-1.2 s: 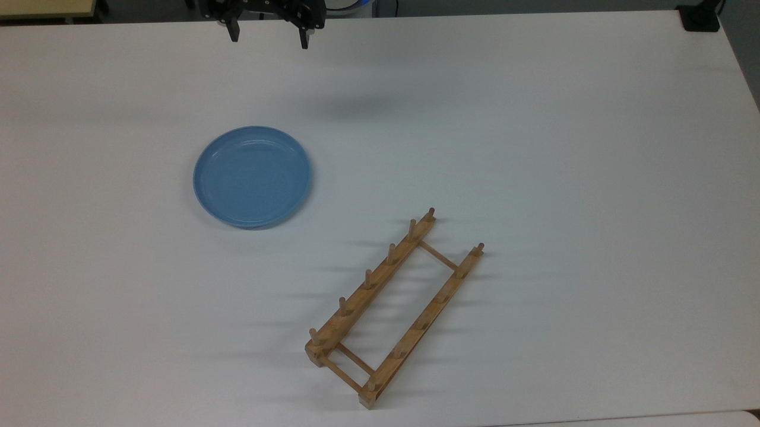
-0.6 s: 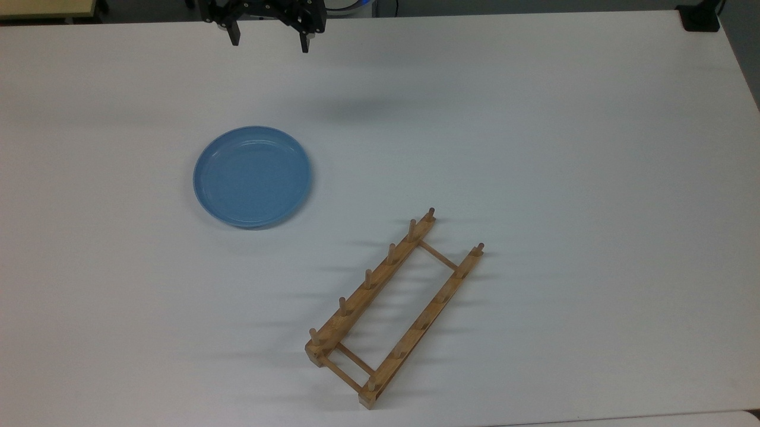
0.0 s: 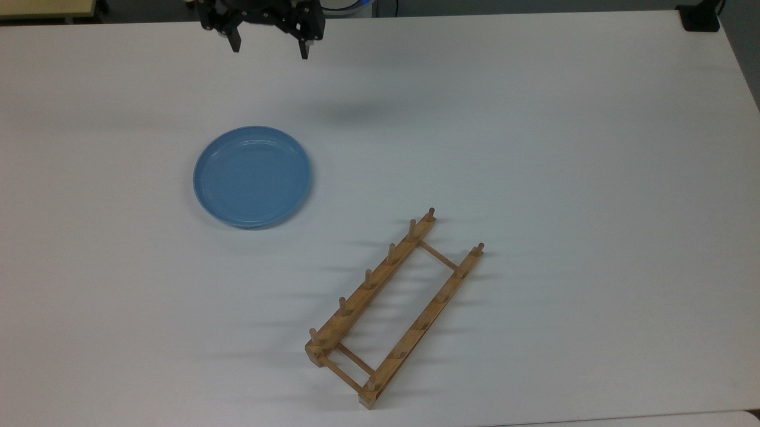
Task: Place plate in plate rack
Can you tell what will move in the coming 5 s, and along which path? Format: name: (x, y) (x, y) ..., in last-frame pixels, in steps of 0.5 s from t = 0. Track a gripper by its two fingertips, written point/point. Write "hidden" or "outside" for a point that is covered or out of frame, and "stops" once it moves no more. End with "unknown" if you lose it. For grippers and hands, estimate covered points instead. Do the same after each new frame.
blue plate: (252, 177) (252, 177) (252, 177) (252, 177) (252, 177) (253, 181) (256, 191) (250, 190) (211, 167) (234, 187) (299, 229)
gripper: (240, 51)/(302, 58) (192, 117)/(246, 128) (173, 147)/(214, 150) (171, 173)/(199, 173) (175, 185)/(202, 185) (195, 190)/(204, 190) (199, 191)/(202, 191) (191, 190)/(194, 190) (133, 164)/(136, 163) (145, 174)/(150, 173) (214, 196)/(218, 197)

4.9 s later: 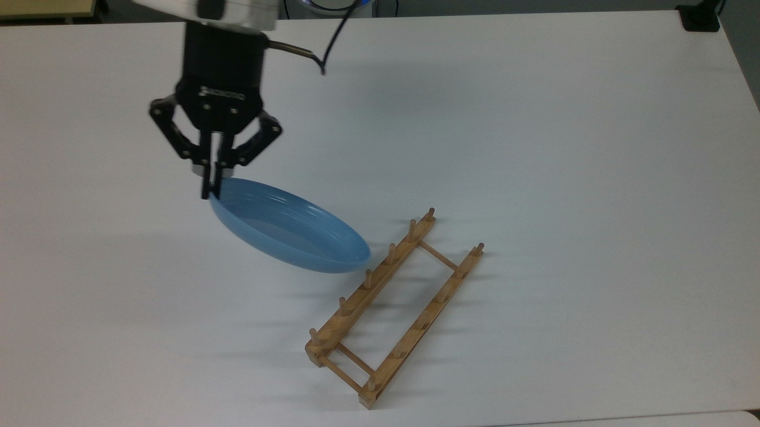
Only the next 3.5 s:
blue plate: (290, 225) (343, 248) (367, 261) (388, 268) (395, 271) (409, 272) stops
gripper: (203, 195)/(207, 196) (267, 206)/(270, 207) (298, 214)/(302, 215) (327, 226)/(331, 227) (346, 236)/(349, 236) (348, 236)/(375, 244) (349, 215)/(415, 239) (381, 163)/(443, 186)

